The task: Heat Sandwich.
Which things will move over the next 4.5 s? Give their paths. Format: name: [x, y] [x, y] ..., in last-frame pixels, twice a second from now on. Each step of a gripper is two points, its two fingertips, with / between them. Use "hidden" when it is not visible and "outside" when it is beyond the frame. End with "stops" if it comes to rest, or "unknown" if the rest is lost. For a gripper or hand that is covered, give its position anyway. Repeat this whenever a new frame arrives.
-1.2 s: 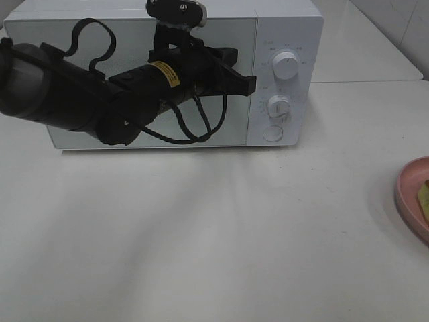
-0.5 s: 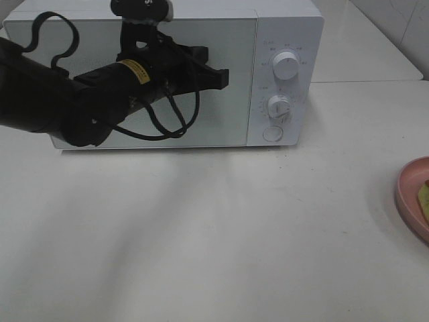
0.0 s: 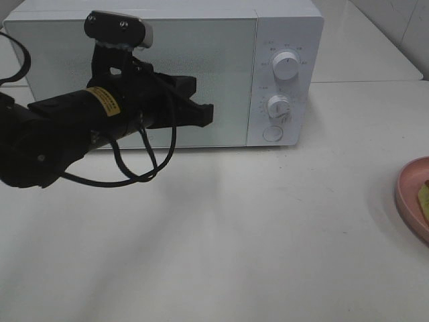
black robot gripper: [212, 114]/[194, 86] [199, 142]/[188, 127] [143, 198]/[136, 174] [92, 198]/[86, 169] outside outside outside outside outside outside

